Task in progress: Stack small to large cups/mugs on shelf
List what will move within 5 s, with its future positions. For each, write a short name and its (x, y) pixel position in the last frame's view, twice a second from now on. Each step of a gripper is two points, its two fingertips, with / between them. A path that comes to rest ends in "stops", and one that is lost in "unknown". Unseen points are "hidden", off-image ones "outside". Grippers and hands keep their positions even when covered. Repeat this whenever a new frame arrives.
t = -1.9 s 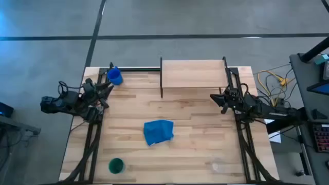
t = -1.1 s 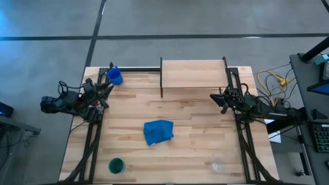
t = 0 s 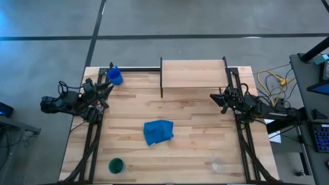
robot's left gripper: (113, 83)/(115, 86) (113, 83)/(115, 86) (108, 77)/(110, 81) (127, 92)/(127, 96) (141, 90)/(143, 95) (118, 125)/(120, 129) (112, 145)/(114, 149) (113, 154)/(114, 158) (114, 159)/(116, 163) stops
robot's right gripper: (210, 95)/(210, 95) (210, 94)/(210, 94) (220, 87)/(219, 87) (219, 85)/(219, 85) (210, 89)/(210, 88) (204, 91)/(205, 90) (202, 92)/(202, 92) stops

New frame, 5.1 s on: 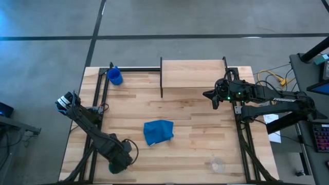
green cup: (117, 166) (117, 166) (131, 150) (158, 108) (170, 79) (168, 74) (168, 74) (169, 73) (170, 72) (172, 73) (173, 73)
robot's left gripper: (114, 157)/(115, 161) (115, 159)/(115, 160) (123, 147)/(123, 147) (155, 92)/(155, 92) (166, 69)/(166, 69) (162, 68)/(162, 68) (164, 67)/(164, 67) (168, 64)/(168, 64) (169, 65)/(169, 65) (171, 67)/(171, 67) (171, 63)/(171, 63)
robot's right gripper: (203, 94)/(203, 93) (203, 94)/(203, 93) (203, 94)/(203, 93) (202, 93)/(202, 92) (194, 82)/(195, 82) (184, 70)/(184, 69) (172, 70)/(172, 70) (175, 68)/(175, 68) (178, 70)/(179, 70) (179, 69)/(179, 69) (178, 72)/(178, 72)

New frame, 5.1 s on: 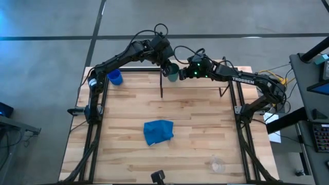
blue mug: (115, 76) (115, 76) (115, 76) (115, 76) (115, 76) (115, 76) (115, 76) (115, 76) (115, 76) (116, 80) (128, 91)
robot's left gripper: (171, 63)/(171, 63) (169, 63)/(169, 63) (169, 63)/(169, 63) (169, 60)/(171, 62) (160, 55)/(162, 58) (131, 65)/(134, 67) (119, 74)/(122, 75) (117, 69)/(120, 70) (118, 75)/(121, 76) (120, 77)/(120, 77) (130, 91)/(130, 91)
robot's right gripper: (178, 72)/(178, 72) (179, 73)/(179, 72) (179, 73)/(180, 72) (179, 72)/(180, 72) (188, 75)/(188, 75) (202, 82)/(202, 82) (205, 85)/(206, 84) stops

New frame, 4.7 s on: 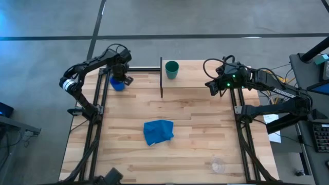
blue mug: (117, 82) (136, 98) (150, 103) (157, 106) (156, 107) (158, 110) (158, 111) (157, 114) stops
robot's left gripper: (122, 82)/(122, 82) (134, 100)/(134, 100) (146, 111)/(146, 111) (150, 110)/(150, 110) (149, 111)/(149, 111) (150, 114)/(150, 114) (150, 117)/(150, 117) stops
robot's right gripper: (205, 84)/(205, 84) (205, 85)/(205, 84) (199, 85)/(199, 85) (185, 107)/(185, 106) (180, 111)/(179, 111) (173, 109)/(172, 109) (172, 108)/(172, 107) stops

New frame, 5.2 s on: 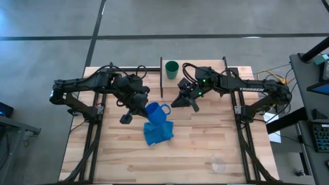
robot's right gripper: (172, 106)/(171, 106) (172, 106)/(171, 105) (172, 108)/(171, 104) (171, 106)/(170, 102) (171, 105)/(170, 102) (169, 101)/(169, 99) (169, 101)/(169, 98) (170, 102)/(170, 100) (167, 106)/(167, 103) stops

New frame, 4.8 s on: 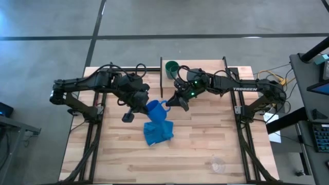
blue mug: (157, 111) (157, 107) (162, 103) (181, 84) (192, 76) (196, 76) (198, 73) (199, 73) (198, 72) (197, 70) (195, 70)
robot's left gripper: (149, 114)/(149, 114) (150, 108)/(150, 109) (154, 101)/(153, 105) (154, 98)/(153, 102) stops
robot's right gripper: (166, 104)/(166, 103) (166, 104)/(166, 103) (173, 100)/(173, 99) (196, 82)/(197, 81) (198, 81)/(200, 81) (201, 84)/(202, 84) (202, 81)/(204, 80) (202, 81)/(203, 81) (201, 80)/(202, 79) (200, 78)/(202, 78) (198, 79)/(199, 79)

